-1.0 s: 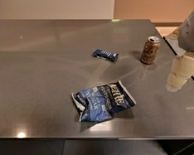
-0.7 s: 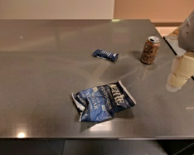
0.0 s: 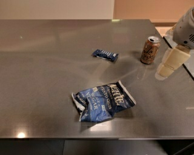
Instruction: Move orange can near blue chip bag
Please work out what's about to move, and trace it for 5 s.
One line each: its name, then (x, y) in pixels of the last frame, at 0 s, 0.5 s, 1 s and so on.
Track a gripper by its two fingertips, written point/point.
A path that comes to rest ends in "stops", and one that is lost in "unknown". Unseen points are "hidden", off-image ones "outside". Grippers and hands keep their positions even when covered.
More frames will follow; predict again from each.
orange La Croix can: (150, 50) (150, 50) (150, 50) (150, 50) (150, 50) (150, 50) (151, 49) (150, 49) (144, 52) (137, 60) (135, 68)
robot gripper: (159, 77)/(166, 36) (154, 66)/(161, 41) (151, 60)/(158, 43) (149, 56)/(155, 43) (147, 54)/(152, 41) (145, 52)/(150, 41) (146, 49)/(150, 41) (146, 48)/(149, 40) (140, 52)/(142, 42) (135, 61)/(136, 49) (132, 70)/(134, 56)

